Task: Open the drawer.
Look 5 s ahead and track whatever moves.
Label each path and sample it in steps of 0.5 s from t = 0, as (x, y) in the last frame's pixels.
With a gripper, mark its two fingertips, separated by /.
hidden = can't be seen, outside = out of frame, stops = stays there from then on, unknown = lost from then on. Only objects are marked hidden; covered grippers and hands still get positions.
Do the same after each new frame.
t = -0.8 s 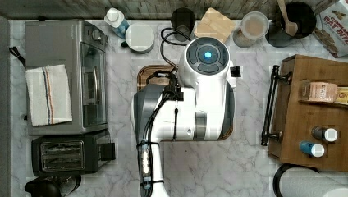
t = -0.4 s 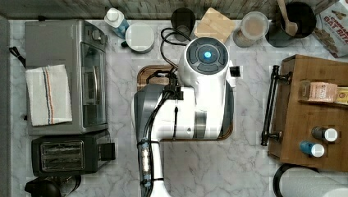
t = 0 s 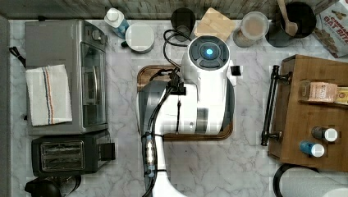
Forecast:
gripper: (203, 100)/(181, 83) (220, 92)/(195, 82) (258, 90)/(233, 81) (288, 101)/(263, 91) (291, 95)/(265, 88) (285, 91)/(259, 85) (286, 94)/(261, 88) (282, 104)/(258, 98) (277, 109)/(255, 103) (272, 110)/(251, 104) (272, 111)/(250, 105)

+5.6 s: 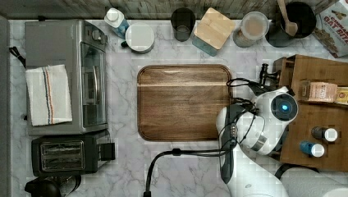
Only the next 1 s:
wooden drawer with black handle: (299, 109) (275, 106) (258, 103)
gripper: (261, 109)/(240, 103) (236, 104)/(215, 98) (219, 103)/(199, 97)

